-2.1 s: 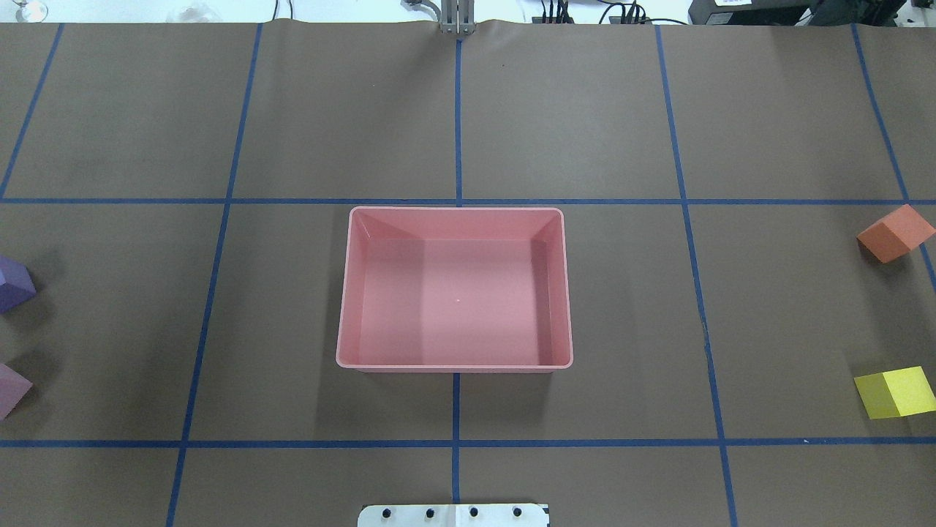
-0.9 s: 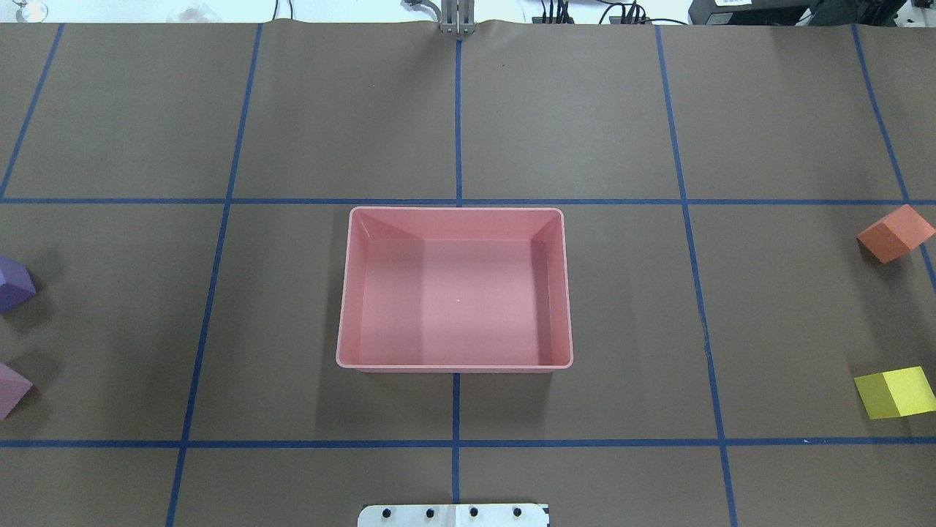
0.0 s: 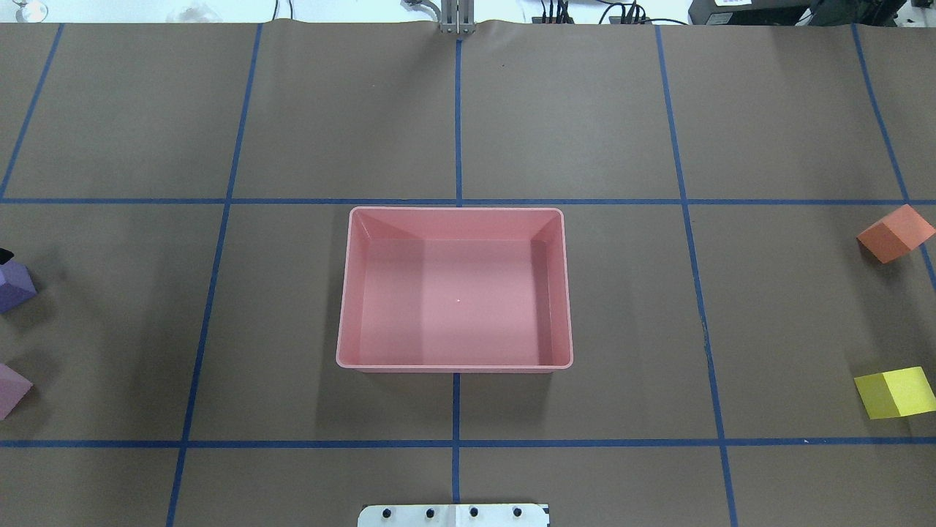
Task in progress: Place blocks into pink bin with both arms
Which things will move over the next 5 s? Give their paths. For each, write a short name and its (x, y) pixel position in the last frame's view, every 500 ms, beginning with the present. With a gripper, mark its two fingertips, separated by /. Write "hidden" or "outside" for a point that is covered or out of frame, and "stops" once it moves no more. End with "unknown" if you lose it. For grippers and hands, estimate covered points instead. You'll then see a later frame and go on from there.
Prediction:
purple block: (10, 285) (10, 285) (14, 283) (43, 261) (71, 239) (146, 213) (230, 227) (318, 263) (406, 299) stops
robot's left gripper: outside/(9, 257) outside/(17, 294) outside/(3, 311) outside/(13, 300) (60, 239)/(75, 262) (169, 211)/(193, 222) (323, 238)/(353, 241) (403, 269)/(443, 272) (336, 235)/(393, 248) (126, 175)/(169, 213) (61, 163)/(95, 205)
robot's right gripper: outside outside outside outside outside outside (925, 186)/outside (915, 194)/outside (919, 203)/outside (907, 215)/outside (887, 228)/(925, 205)

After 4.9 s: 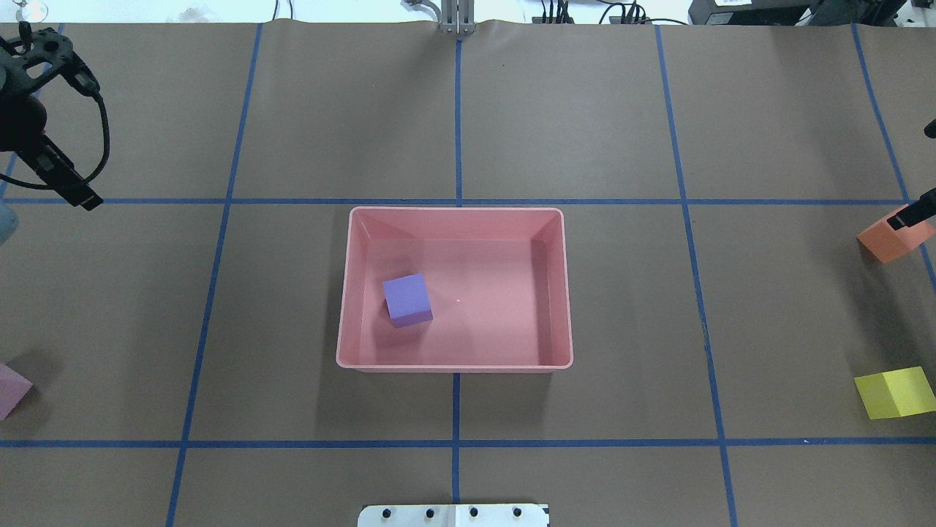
orange block: (895, 233) (895, 233) (889, 228) (843, 204) (759, 210) (645, 229) (539, 260) (502, 281) stops
robot's left gripper: (62, 163)/(96, 205) (59, 165)/(93, 206) (61, 166)/(95, 207) (12, 161)/(62, 191) outside/(5, 167) outside/(2, 167) outside/(12, 167) outside/(21, 182) outside outside outside
robot's right gripper: (888, 227)/(926, 204) (883, 242)/(920, 218) (875, 241)/(903, 227) (829, 212)/(858, 204) (745, 210)/(777, 211) (621, 221)/(659, 230) (515, 254)/(557, 265) (489, 263)/(551, 278) (537, 221)/(600, 228) (607, 188)/(669, 187) (641, 181)/(702, 178)

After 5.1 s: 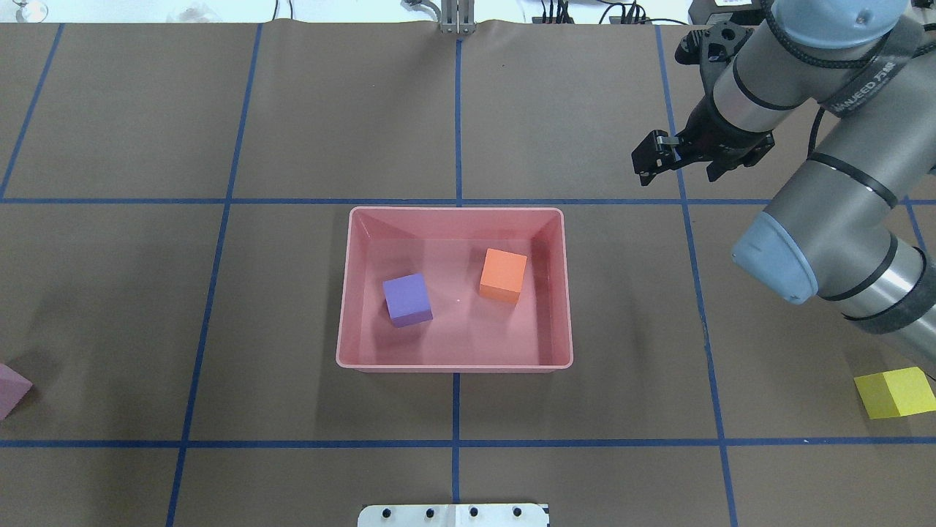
pink block: (6, 391) (6, 391) (6, 391) (20, 383) (60, 355) (155, 285) (255, 269) (350, 286) (445, 303) (472, 307) (472, 307)
robot's left gripper: outside outside outside outside/(14, 399) (42, 356)/(65, 371) (139, 277)/(169, 288) (270, 248)/(307, 251) (400, 286)/(441, 286) (411, 291)/(475, 290) (246, 254)/(303, 269) (100, 209)/(146, 237)
robot's right gripper: (642, 182)/(703, 178) (647, 184)/(708, 180) (651, 187)/(712, 183) (653, 188)/(714, 184) (666, 185)/(726, 178) (702, 177)/(761, 167) (820, 188)/(877, 172) (908, 244)/outside (935, 288)/outside (933, 317)/outside (898, 349)/outside

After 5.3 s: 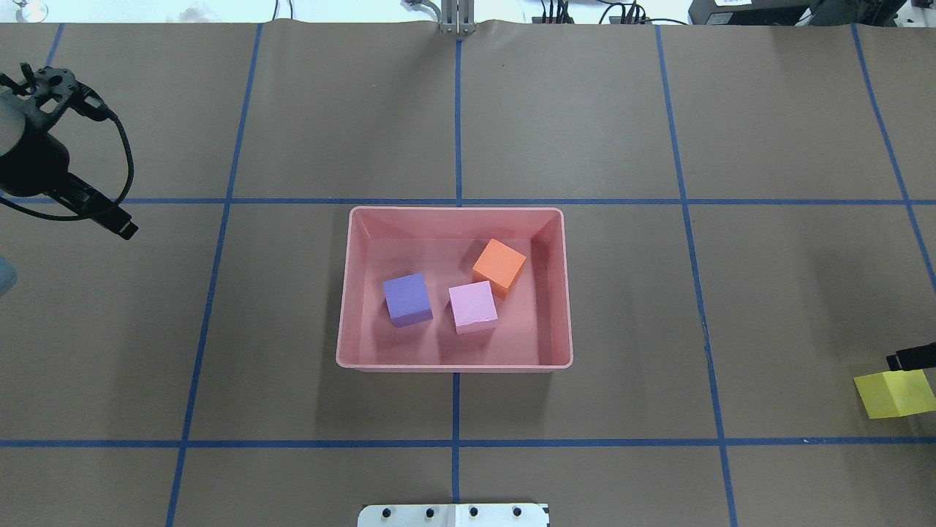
yellow block: (895, 392) (895, 392) (895, 392) (871, 372) (802, 316) (726, 245) (614, 195) (541, 239) (527, 301) (531, 328) (531, 328)
robot's left gripper: (87, 206)/(132, 234) (86, 207)/(131, 235) (85, 207)/(131, 235) (87, 210)/(132, 237) (85, 210)/(131, 237) (1, 176)/(52, 201) outside outside outside outside outside
robot's right gripper: (889, 365)/outside (873, 378)/(926, 371) (868, 392)/(919, 382) (844, 385)/(877, 377) (772, 308)/(804, 305) (672, 212)/(711, 213) (583, 184)/(626, 191) (512, 232)/(554, 238) (490, 303)/(550, 308) (521, 283)/(587, 285) (652, 178)/(717, 172)

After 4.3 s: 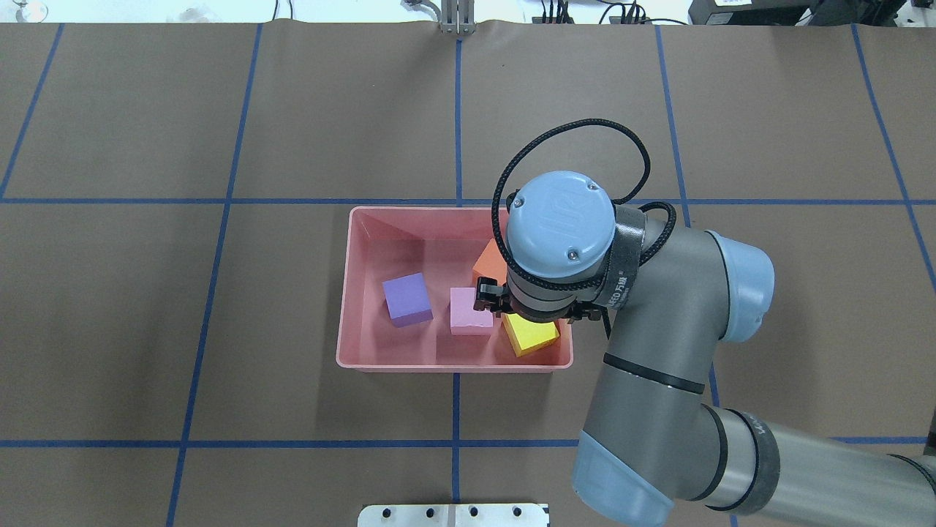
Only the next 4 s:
robot's right gripper: (500, 309)/(566, 314) (584, 223)/(650, 220) (732, 143)/(795, 132) (872, 122)/(931, 110) outside outside outside stops

